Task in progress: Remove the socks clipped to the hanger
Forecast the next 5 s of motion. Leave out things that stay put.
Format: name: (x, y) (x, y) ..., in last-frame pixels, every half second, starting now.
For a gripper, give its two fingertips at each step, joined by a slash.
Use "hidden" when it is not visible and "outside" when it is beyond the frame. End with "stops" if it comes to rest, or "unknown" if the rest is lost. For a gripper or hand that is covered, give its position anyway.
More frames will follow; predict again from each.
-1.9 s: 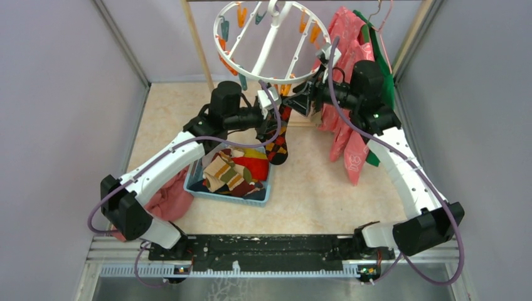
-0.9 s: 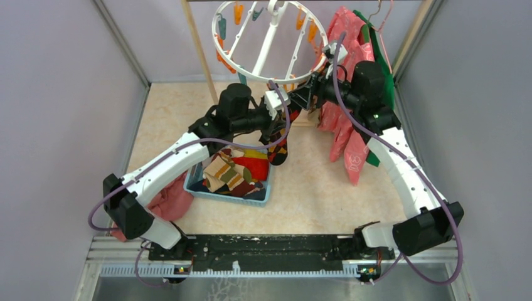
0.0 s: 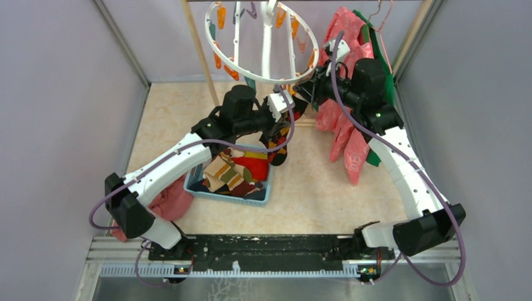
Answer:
red and black argyle sock: (282, 133) (281, 133) (280, 132) (280, 133) (279, 132) (278, 134) (276, 136) (259, 145) (234, 162) (239, 166) (239, 168)
brown checkered sock: (313, 94) (313, 101) (313, 104) (312, 94) (309, 93) (308, 92) (306, 92) (305, 92) (307, 97) (305, 100) (304, 100)
robot's left gripper: (291, 123)/(291, 123) (290, 123)/(290, 123) (290, 120)/(290, 120) (291, 121)/(291, 121) (290, 120)/(291, 120) (290, 120)/(290, 121) (289, 121)/(289, 122) (272, 130)/(272, 131) (237, 137)/(237, 138) (246, 167)/(246, 167) (243, 162)/(246, 182)
robot's right gripper: (293, 87)/(297, 84) (290, 89)/(300, 83) (282, 91)/(294, 83) (283, 90)/(296, 82) (285, 85)/(291, 82) (286, 84)/(290, 81) (284, 85)/(297, 78) (288, 88)/(304, 77) (298, 99)/(311, 85) (313, 99)/(328, 86) (309, 100)/(324, 90)

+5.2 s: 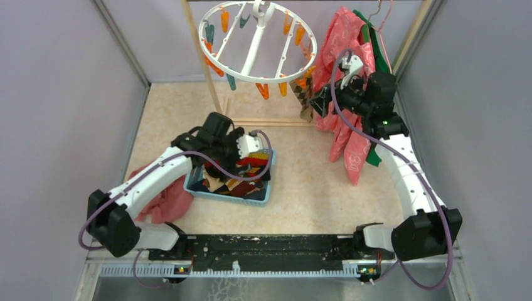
brown checkered sock: (303, 100) (303, 100) (301, 102) (297, 111) (290, 120) (279, 122) (278, 125) (280, 128) stops
robot's left gripper: (239, 149)/(244, 172) (231, 132)/(240, 153) (229, 125)/(239, 145) (233, 117)/(243, 137) (247, 118)/(252, 136) (274, 124)/(276, 140) (281, 127)/(281, 127) (281, 128)/(281, 128) (282, 130)/(282, 130) stops
robot's right gripper: (308, 100)/(323, 90) (304, 93)/(321, 82) (296, 87)/(307, 77) (297, 93)/(297, 93) (281, 102)/(282, 102) (276, 105)/(276, 105) (276, 109)/(276, 107) (274, 105)/(279, 92) (274, 92)/(280, 81) (275, 89)/(279, 83) (279, 84)/(280, 83)

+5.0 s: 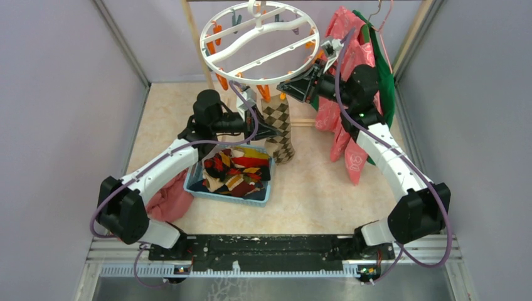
red and black argyle sock: (234, 170) (234, 170) (234, 170) (234, 170) (230, 171) (222, 169) stops
brown checkered sock: (278, 130) (261, 139) (245, 149) (247, 161) (244, 165) (237, 166) stops
white round clip hanger: (259, 43) (260, 44) (265, 44) (270, 42) stops
robot's left gripper: (281, 132)/(281, 132) (266, 148)/(266, 148) (240, 154)/(240, 154) (243, 168)/(243, 168) (237, 169)/(238, 180) (233, 143)/(239, 166) (209, 121)/(224, 139) (169, 104)/(192, 108) (170, 108)/(193, 114) (167, 109)/(191, 115) (175, 113)/(197, 123)
robot's right gripper: (279, 85)/(280, 83) (280, 84)/(282, 83) (284, 89)/(286, 87) (284, 93)/(287, 90) (284, 102)/(290, 93) (291, 114)/(301, 96) (303, 126)/(320, 108) (314, 120)/(337, 105) (307, 129)/(327, 114) (316, 128)/(339, 112) (320, 125)/(345, 111)

